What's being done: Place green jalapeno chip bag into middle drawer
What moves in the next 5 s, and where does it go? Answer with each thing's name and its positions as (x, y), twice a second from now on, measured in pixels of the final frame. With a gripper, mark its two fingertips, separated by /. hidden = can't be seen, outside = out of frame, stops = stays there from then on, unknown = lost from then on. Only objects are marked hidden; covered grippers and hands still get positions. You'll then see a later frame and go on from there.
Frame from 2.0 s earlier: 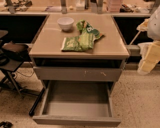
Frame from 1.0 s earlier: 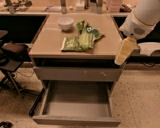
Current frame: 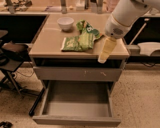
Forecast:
robot gripper: (101, 62)/(101, 57) (99, 56)/(99, 51) (92, 43)/(93, 38) (86, 38)/(88, 32) (81, 44)/(82, 38) (77, 49)/(79, 42) (77, 49)/(79, 42) (81, 51)/(82, 42) (78, 52)/(80, 43) (75, 54)/(77, 46) (75, 52)/(76, 47)

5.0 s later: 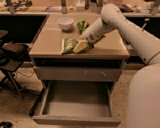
green jalapeno chip bag: (78, 46) (80, 45) (82, 44) (83, 45) (84, 49) (85, 54) (87, 59) (93, 68) (95, 70) (98, 77) (99, 93)
robot gripper: (75, 52)/(76, 47) (76, 49)/(77, 45) (77, 47)/(79, 44) (78, 47)/(79, 44) (78, 51)/(79, 48) (78, 55)/(79, 52) (80, 60)/(81, 58) (87, 69)/(88, 66) (90, 71)/(91, 68) (93, 77)/(94, 75) (95, 93)/(96, 91)

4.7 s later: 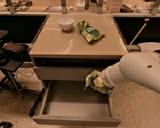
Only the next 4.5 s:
green jalapeno chip bag: (99, 82) (99, 99) (98, 103) (96, 102) (90, 102) (85, 102) (84, 101) (84, 102) (84, 103) (84, 103)
robot gripper: (94, 82)/(95, 80) (95, 99)/(96, 97) (95, 102)/(96, 100) (93, 102)/(94, 100) (87, 102)/(88, 100) (82, 102)/(83, 100) (82, 101)/(83, 99) (82, 101)/(83, 100) (80, 102)/(82, 99) (79, 102)/(80, 98)

